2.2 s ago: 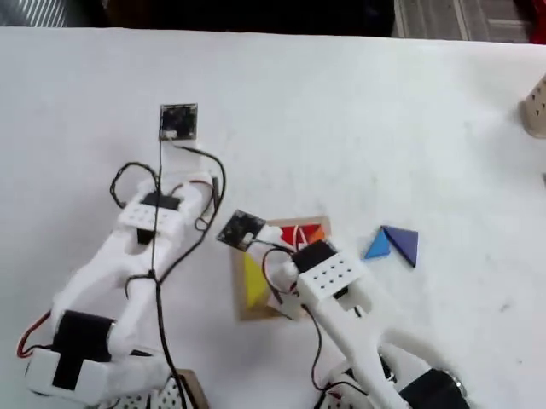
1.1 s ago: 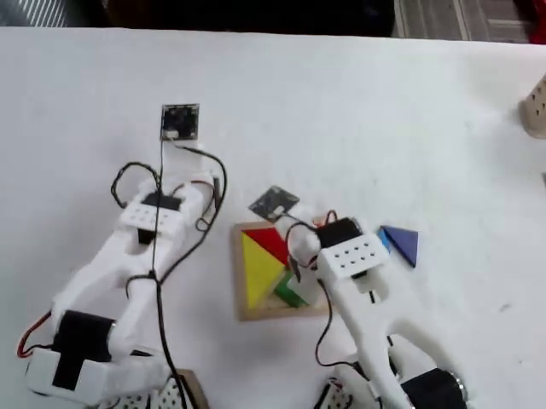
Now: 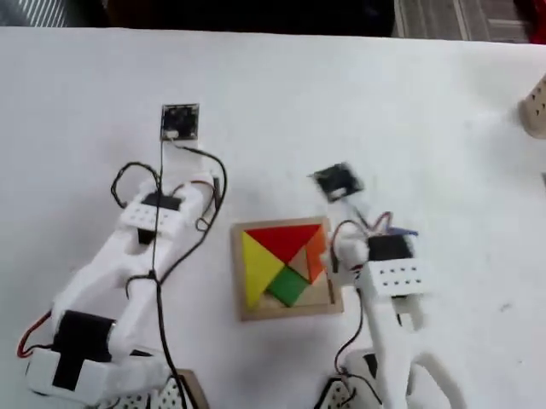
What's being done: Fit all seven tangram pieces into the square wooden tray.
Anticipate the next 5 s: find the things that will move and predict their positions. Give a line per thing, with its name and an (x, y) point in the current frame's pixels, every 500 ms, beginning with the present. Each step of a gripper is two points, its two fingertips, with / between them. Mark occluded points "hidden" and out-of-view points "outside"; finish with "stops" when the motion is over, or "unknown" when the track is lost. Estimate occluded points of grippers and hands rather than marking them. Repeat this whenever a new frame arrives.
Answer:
small blue triangle: hidden hidden hidden hidden hidden (359, 256) hidden hidden hidden (327, 262) (295, 273)
left gripper: (195, 199)/(203, 201) (197, 200)/(206, 202) (200, 201)/(209, 203) (202, 202)/(211, 204) (202, 202)/(211, 204) (202, 203)/(211, 204) (202, 203)/(211, 204) (202, 203)/(211, 204) (202, 203)/(211, 204) (190, 199)/(198, 199) (158, 189)/(167, 187)
right gripper: (342, 274)/(357, 267) (349, 268)/(368, 263) (357, 262)/(379, 259) (362, 257)/(386, 256) (357, 258)/(380, 254) (352, 260)/(373, 252) (351, 261)/(369, 254) (348, 262)/(363, 255) (339, 262)/(354, 255) (321, 266)/(335, 258) (289, 276)/(301, 264)

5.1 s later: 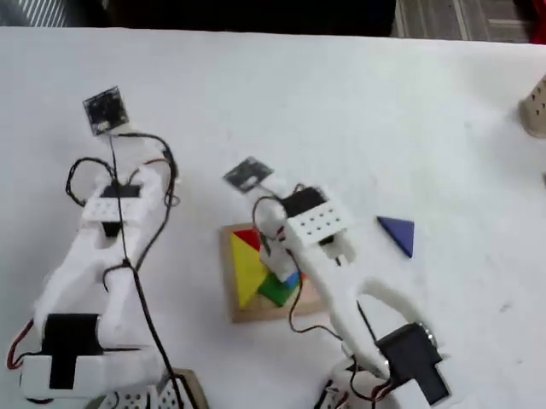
small blue triangle: (288, 275) hidden (266, 291) (265, 290) (264, 289) (266, 293) (266, 298) (264, 301) (264, 301) (264, 300) hidden
left gripper: (152, 187)/(160, 184) (151, 187)/(159, 184) (149, 187)/(157, 184) (168, 192)/(176, 190) (214, 224)/(221, 228) (246, 269)/(251, 275) (251, 287)/(256, 293) (247, 288)/(253, 294) (251, 298)/(256, 304) (257, 309)/(259, 317) (262, 302)/(266, 308)
right gripper: (282, 278)/(294, 266) (268, 294)/(273, 279) (262, 297)/(266, 280) (298, 273)/(309, 261) (355, 269)/(372, 264) (377, 278)/(395, 276) stops

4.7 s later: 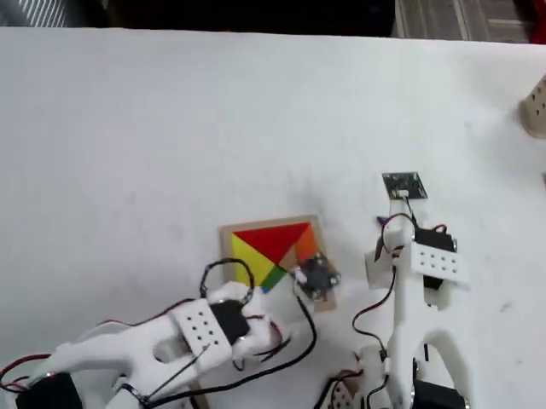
left gripper: (258, 310)/(261, 318) (263, 299)/(268, 305) (262, 297)/(267, 303) (258, 293)/(264, 298) (255, 295)/(261, 300) (250, 302)/(256, 307) (244, 301)/(251, 307) (239, 296)/(246, 302) (234, 282)/(241, 287) (229, 262)/(236, 266) (224, 242)/(231, 245)
right gripper: (377, 279)/(395, 276) (377, 279)/(395, 276) (377, 279)/(395, 276) (377, 279)/(395, 276) (377, 278)/(395, 276) (377, 278)/(395, 275) (377, 278)/(395, 275) (377, 277)/(395, 275) (379, 275)/(397, 273) (381, 272)/(400, 270) (384, 268)/(403, 268)

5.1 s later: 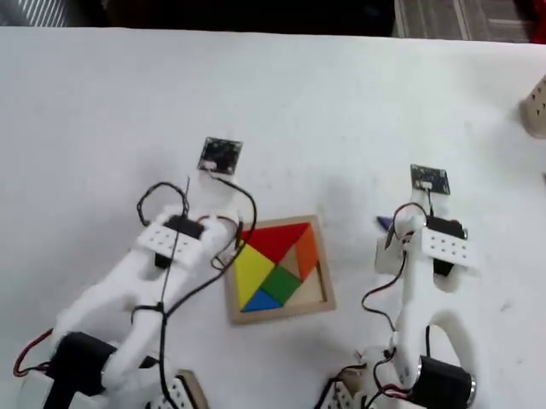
purple triangle: (401, 233) hidden hidden hidden (400, 233) (406, 242) (407, 256) (408, 270) (414, 275) stops
left gripper: (223, 238)/(230, 240) (228, 233)/(235, 237) (232, 229)/(239, 234) (236, 225)/(242, 231) stops
right gripper: (385, 268)/(404, 268) (384, 257)/(403, 257) (384, 247)/(403, 246) (384, 238)/(404, 236) (390, 235)/(409, 228) (402, 238)/(420, 229) (409, 247)/(428, 242) (414, 256)/(433, 254) (415, 261)/(434, 257) (422, 276)/(436, 262) (416, 287)/(430, 268)

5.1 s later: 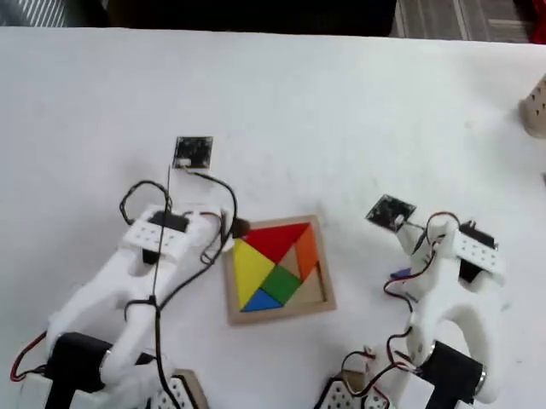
purple triangle: (414, 275) (411, 274) (410, 275) (409, 275) (409, 275) (402, 262) (349, 277) (313, 280) (307, 282) stops
right gripper: (415, 289)/(428, 269) (410, 290)/(424, 268) (411, 289)/(419, 268) (411, 288)/(415, 268) (410, 286)/(415, 268) (398, 276)/(412, 262) (341, 273)/(359, 268) (303, 275)/(320, 270) (300, 278)/(317, 271) (309, 276)/(325, 267) (317, 280)/(332, 270)

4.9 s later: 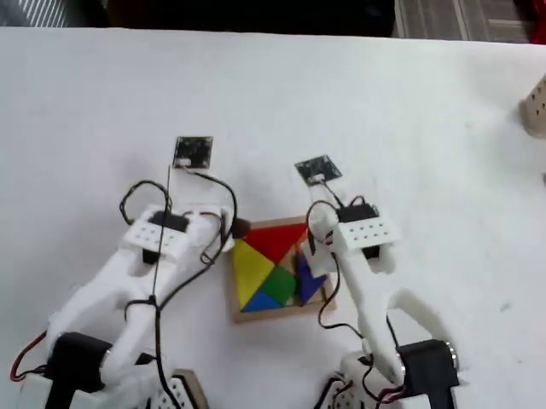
left gripper: (236, 225)/(242, 231) (236, 225)/(242, 231) (236, 225)/(242, 231) (236, 225)/(242, 231) (225, 227)/(232, 232) (177, 239)/(187, 242) (165, 260)/(176, 263) (162, 276)/(173, 279) stops
right gripper: (317, 274)/(332, 264) (321, 286)/(334, 277) (318, 285)/(331, 278) (310, 296)/(321, 287) (334, 284)/(346, 278) (351, 287)/(362, 284) stops

